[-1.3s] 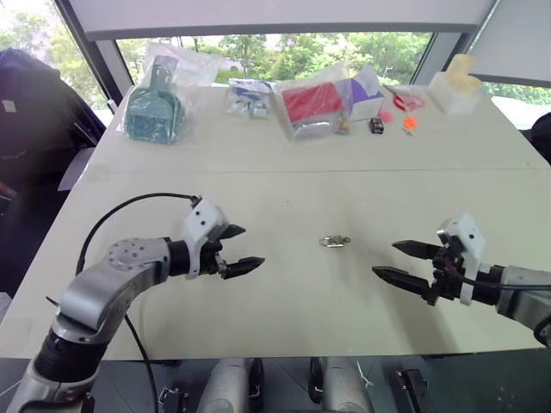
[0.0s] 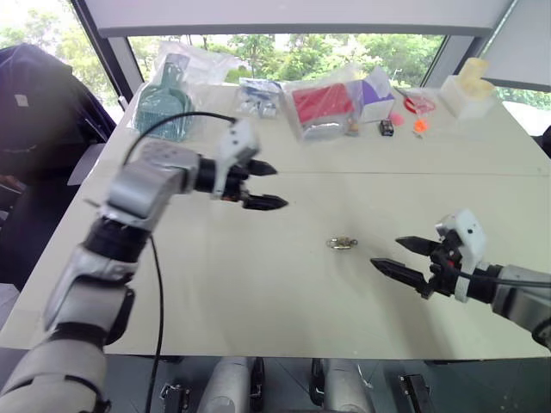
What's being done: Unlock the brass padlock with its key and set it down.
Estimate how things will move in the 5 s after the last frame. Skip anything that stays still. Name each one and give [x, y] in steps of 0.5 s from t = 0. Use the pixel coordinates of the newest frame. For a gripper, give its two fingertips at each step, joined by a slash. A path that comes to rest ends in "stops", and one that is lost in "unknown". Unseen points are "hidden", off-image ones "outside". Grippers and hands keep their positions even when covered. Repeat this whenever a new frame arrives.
brass padlock: [339, 244] [339, 244] [338, 244] [335, 208] [333, 182] [336, 176] [339, 169] [338, 168] [336, 168] [334, 162] [334, 167]
silver key: [352, 242] [352, 242] [352, 242] [351, 206] [349, 179] [353, 171] [357, 163] [357, 163] [355, 164] [350, 158] [348, 163]
left gripper: [278, 172]/[288, 203] [329, 216]/[333, 246] [343, 234]/[345, 250] [342, 202]/[344, 216] [341, 175]/[342, 190] [344, 167]/[346, 183] [347, 158]/[349, 176] [347, 157]/[348, 175] [344, 157]/[346, 175] [340, 151]/[340, 168] [342, 156]/[339, 173]
right gripper: [395, 240]/[370, 260] [399, 247]/[368, 263] [397, 242]/[366, 257] [382, 214]/[356, 220] [365, 182]/[346, 180] [360, 173]/[347, 170] [356, 163]/[348, 160] [352, 162]/[347, 160] [352, 161]/[349, 159] [349, 154]/[346, 153] [348, 151]/[344, 148]

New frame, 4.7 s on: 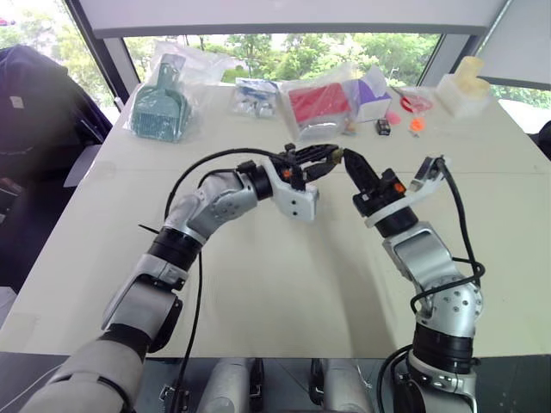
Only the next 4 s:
brass padlock: [332, 158] [335, 172] [342, 170] [343, 170] [339, 171] [337, 172] [336, 173] [334, 175] [334, 179]
silver key: [347, 153] [349, 169] [359, 168] [361, 169] [358, 171] [355, 172] [354, 172] [351, 177] [350, 183]
left gripper: [338, 147]/[336, 164] [344, 162]/[342, 179] [352, 161]/[348, 178] [352, 160]/[349, 180] [344, 157]/[342, 184] [318, 145]/[328, 187] [317, 141]/[329, 179] [316, 138]/[327, 177] [305, 145]/[319, 180]
right gripper: [346, 150]/[343, 149] [350, 151]/[344, 148] [343, 167]/[336, 167] [342, 173]/[336, 173] [342, 172]/[338, 172] [341, 174]/[337, 173] [340, 174]/[336, 174] [337, 178]/[333, 178] [337, 183]/[333, 182]

